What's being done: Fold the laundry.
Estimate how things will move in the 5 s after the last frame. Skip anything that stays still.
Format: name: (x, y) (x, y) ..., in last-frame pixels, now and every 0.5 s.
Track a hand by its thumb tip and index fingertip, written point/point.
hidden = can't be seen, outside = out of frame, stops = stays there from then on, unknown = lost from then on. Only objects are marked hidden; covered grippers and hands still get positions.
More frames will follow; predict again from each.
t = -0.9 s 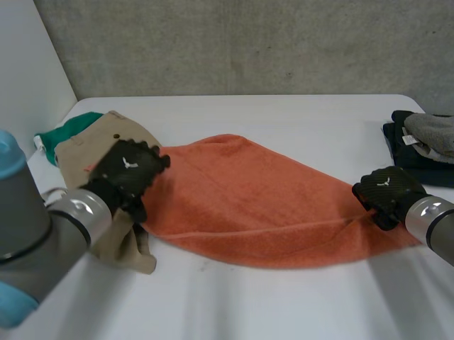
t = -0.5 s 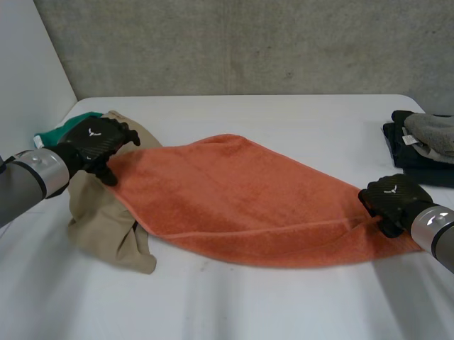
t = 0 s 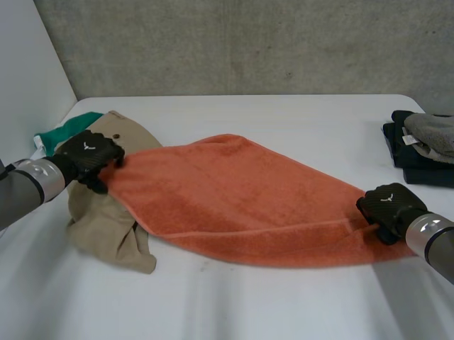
orange towel: (245, 205) (294, 166) (295, 200) (287, 200) (287, 200) (287, 200) (288, 199) (286, 183) (275, 134) (267, 107) (274, 170)
khaki trousers: (117, 186) (117, 186) (117, 186) (113, 181) (92, 188) (78, 188) stops
left robot hand: (104, 191)/(119, 164) (151, 105)/(157, 85) (207, 230)/(236, 162) (131, 190)/(136, 175) (119, 190)/(132, 145) (159, 232)/(181, 161) (226, 265)/(235, 201) (169, 196)/(166, 179) (146, 151)/(146, 133) (130, 128)/(133, 109) (140, 189)/(148, 168)
right robot hand: (383, 237)/(371, 222) (453, 151)/(448, 135) (440, 187)/(431, 167) (419, 198)/(411, 178) (417, 198)/(408, 178) (415, 199)/(405, 178) (418, 198)/(408, 176) (439, 174)/(429, 154) (436, 126)/(428, 107) (428, 102)/(418, 80) (395, 172)/(369, 130)

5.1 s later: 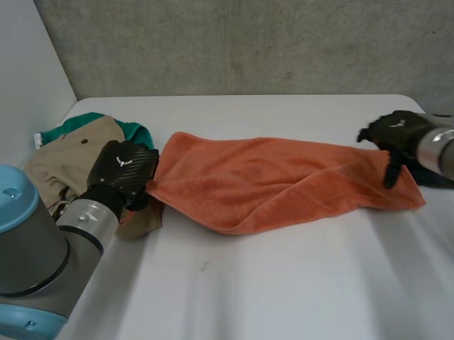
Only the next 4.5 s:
orange towel: (275, 182) (274, 181) (273, 180) (273, 177) (277, 218) (273, 85) (248, 78) (264, 179) (283, 211) (284, 204)
left robot hand: (143, 201)/(151, 180) (139, 186)/(145, 165) (135, 170)/(140, 149) (135, 172)/(142, 151) (122, 265)/(138, 242) (101, 42)/(104, 23) (102, 95)/(108, 75) (130, 200)/(144, 177) (131, 198)/(149, 172) (137, 176)/(159, 130)
right robot hand: (388, 186)/(359, 140) (371, 186)/(348, 150) (354, 186)/(337, 160) (351, 177)/(340, 165) (451, 255)/(424, 237) outside (419, 90)/(412, 74) (401, 190)/(388, 174) (415, 190)/(403, 168) (405, 172)/(394, 124)

